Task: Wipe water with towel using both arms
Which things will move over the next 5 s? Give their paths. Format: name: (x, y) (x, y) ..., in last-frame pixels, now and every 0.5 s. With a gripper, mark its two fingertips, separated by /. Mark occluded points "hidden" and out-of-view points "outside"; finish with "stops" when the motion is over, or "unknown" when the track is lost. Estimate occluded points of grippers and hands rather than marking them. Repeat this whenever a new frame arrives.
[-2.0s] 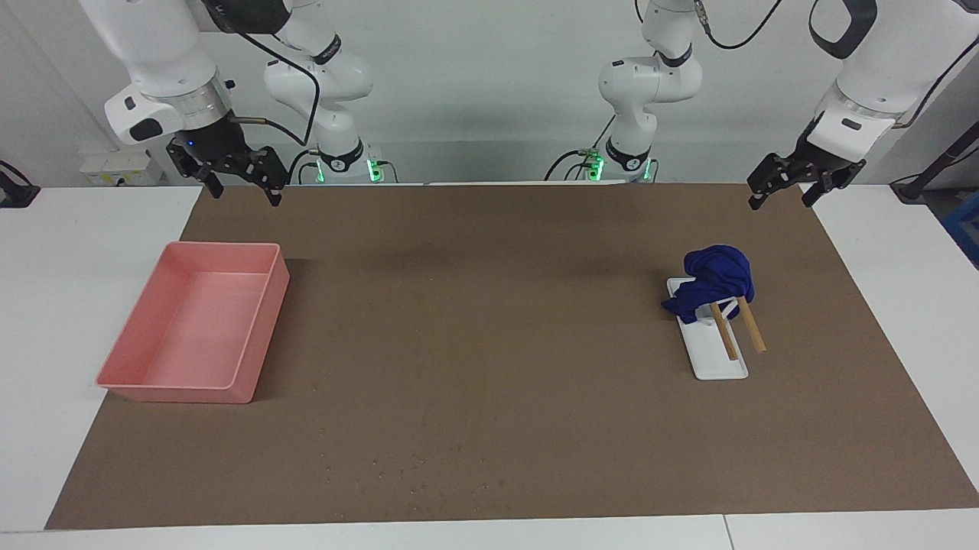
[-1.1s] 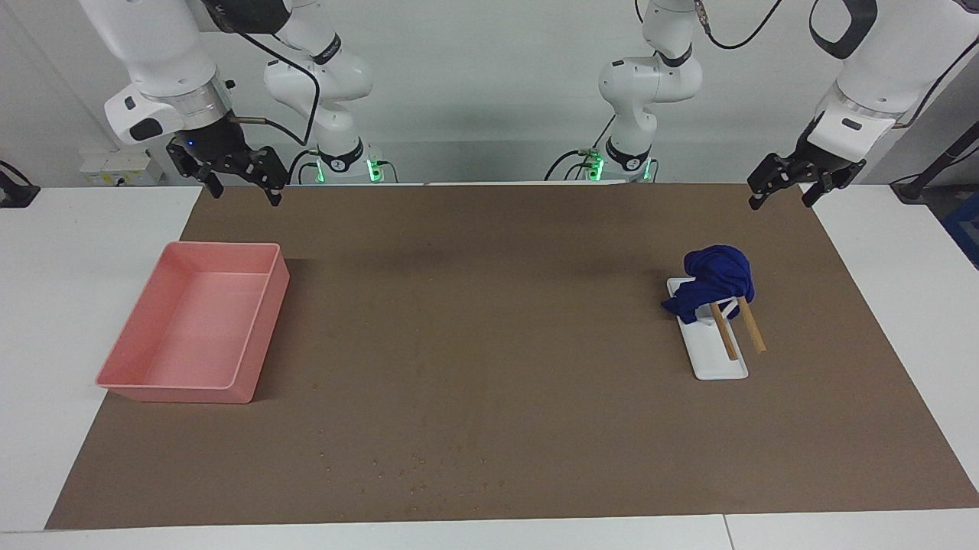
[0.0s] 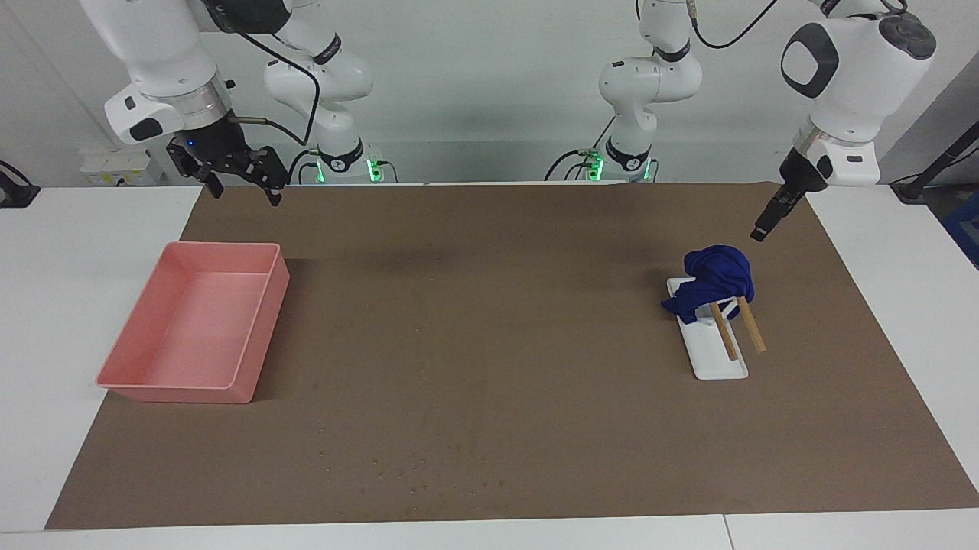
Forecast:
dark blue towel: (713, 281) (713, 281) (713, 281) (713, 281) (712, 282) (711, 284) (717, 267) (694, 242) (624, 231) (561, 218) (505, 199)
robot's left gripper: (760, 236)/(783, 211) (754, 259)/(762, 231) (759, 282)/(758, 252) (748, 293)/(749, 263) (724, 291)/(729, 262) (723, 282)/(724, 275) (731, 256)/(732, 250) (713, 224)/(713, 217) (628, 206)/(627, 198) (558, 192)/(554, 186) (497, 171)/(492, 165)
robot's right gripper: (221, 197)/(275, 204) (221, 197)/(275, 204) (221, 197)/(275, 204) (221, 197)/(275, 204) (221, 197)/(275, 204) (221, 197)/(275, 204) (221, 197)/(275, 204) (221, 197)/(276, 204) (240, 199)/(290, 209) (342, 193)/(372, 215) (408, 175)/(423, 206)

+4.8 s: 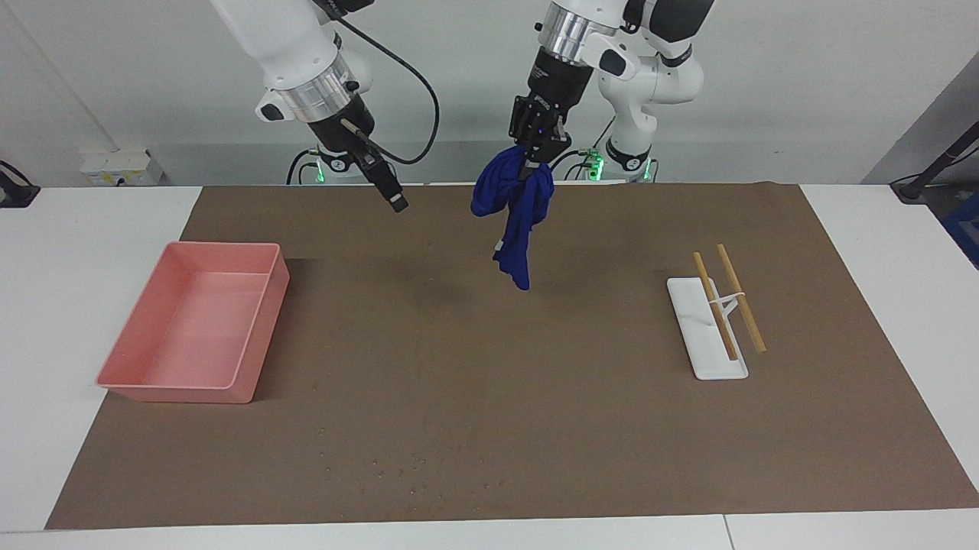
dark blue towel: (514, 203) (489, 191) (477, 186) (474, 187) (462, 214) (422, 276) (415, 330) (424, 372) (427, 406) stops
robot's left gripper: (519, 180)/(514, 174) (480, 163)/(474, 158) (475, 165)/(470, 160) (471, 165)/(466, 160) (469, 170)/(464, 164) (492, 180)/(473, 157) (556, 202)/(540, 172) (632, 217)/(626, 182) (688, 210)/(702, 175) (718, 206)/(749, 181) (725, 204)/(760, 183)
robot's right gripper: (385, 182)/(406, 210) (431, 169)/(442, 203) (451, 172)/(458, 194) (456, 189)/(456, 191) (430, 206)/(430, 208) (407, 249)/(407, 250) (401, 317)/(401, 319) (404, 403)/(404, 405) (421, 415)/(421, 416) (426, 421)/(427, 422) (437, 419)/(438, 420)

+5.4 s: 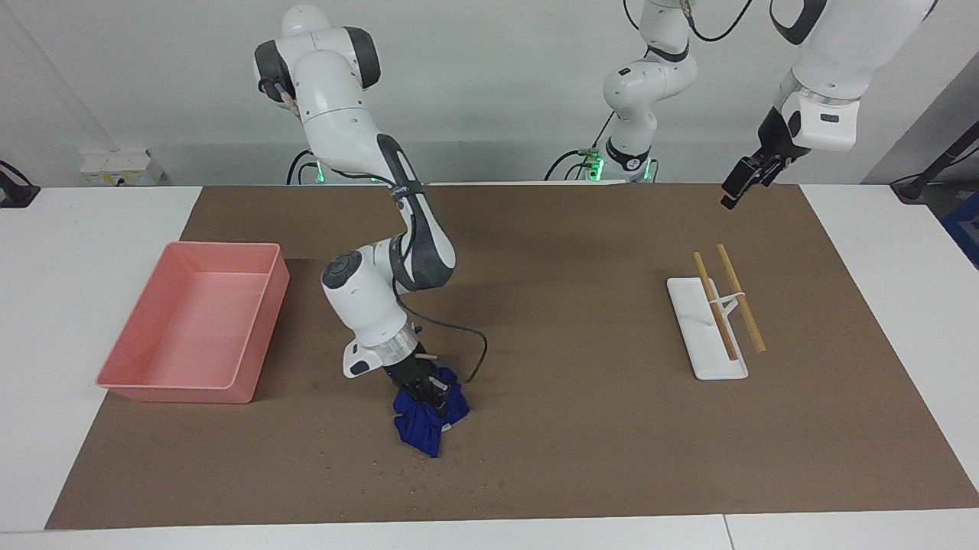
dark blue towel: (430, 408) (428, 380) (425, 342) (424, 305) (423, 274) (418, 259) (390, 267) (346, 280) (316, 261) (248, 232) (204, 237)
robot's left gripper: (730, 204)/(764, 182) (739, 203)/(772, 181) (750, 202)/(787, 184) (750, 209)/(790, 194) (746, 211)/(788, 198) (742, 219)/(784, 207) (740, 222)/(782, 209) (735, 220)/(779, 209) (735, 220)/(778, 209) (736, 218)/(780, 207) (727, 217)/(772, 208)
robot's right gripper: (441, 414)/(442, 414) (432, 387)/(434, 388) (436, 336)/(437, 337) (434, 293)/(435, 294) (434, 262)/(436, 262) (433, 251)/(435, 250) (389, 269)/(390, 269) (349, 277)/(351, 277) (287, 236)/(289, 236) (185, 172)/(187, 173) (113, 174)/(116, 175)

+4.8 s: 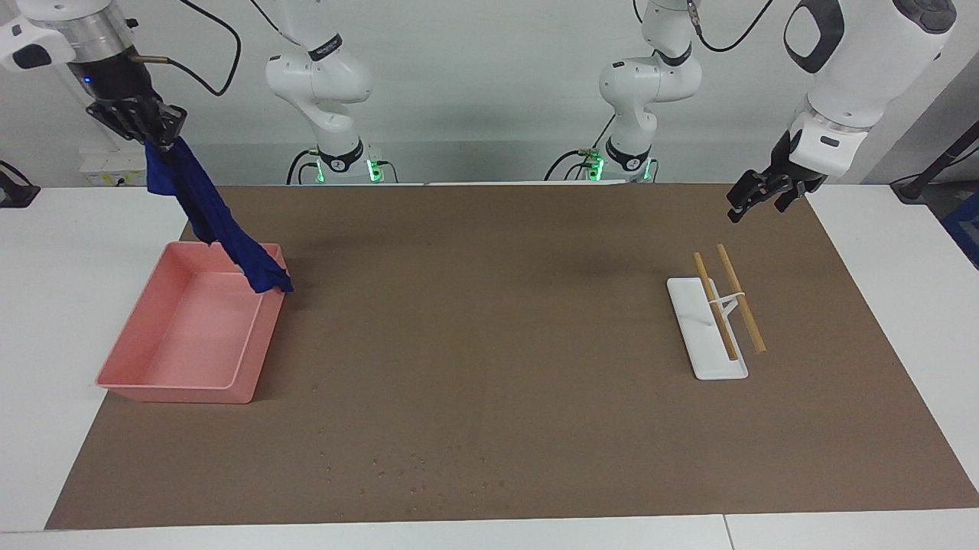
dark blue towel: (211, 218) (193, 268) (218, 291) (232, 303) (235, 303) (237, 300) (238, 298) (240, 297) (239, 296) (236, 304) (235, 304)
robot's right gripper: (137, 160)/(139, 161) (115, 223)/(118, 224) (164, 278)/(167, 278) (208, 296)/(210, 296) (247, 291)/(248, 291) (247, 273)/(249, 274) (266, 278)/(276, 279) (269, 280)/(272, 280) (262, 268)/(265, 268) (265, 278)/(269, 278) (262, 279)/(272, 277)

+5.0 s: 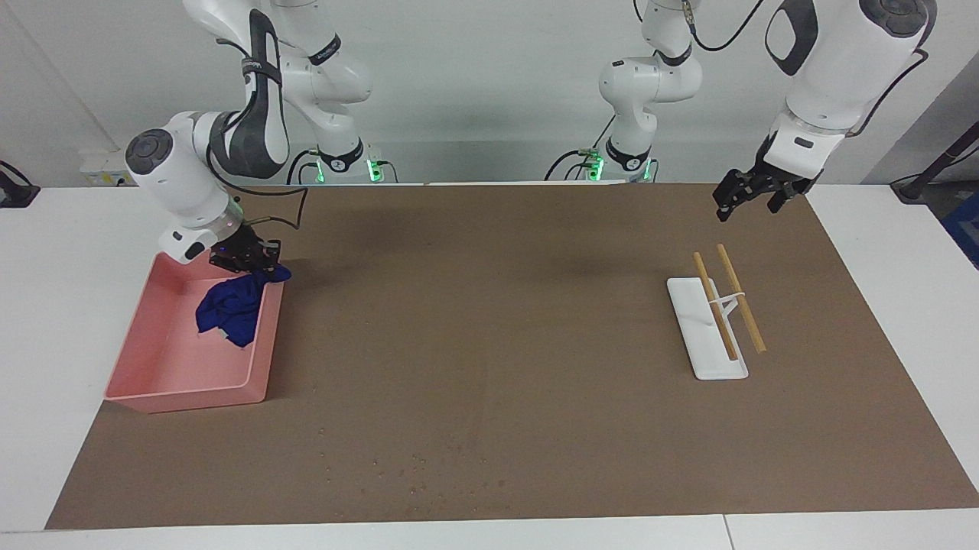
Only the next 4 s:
robot's right gripper: (262, 279)/(273, 277) (261, 280)/(263, 279) (239, 277)/(241, 277) (206, 282)/(218, 282) (196, 265)/(242, 269) (216, 217)/(268, 227) (207, 194)/(260, 205) (219, 200)/(271, 209) (220, 200)/(272, 209)

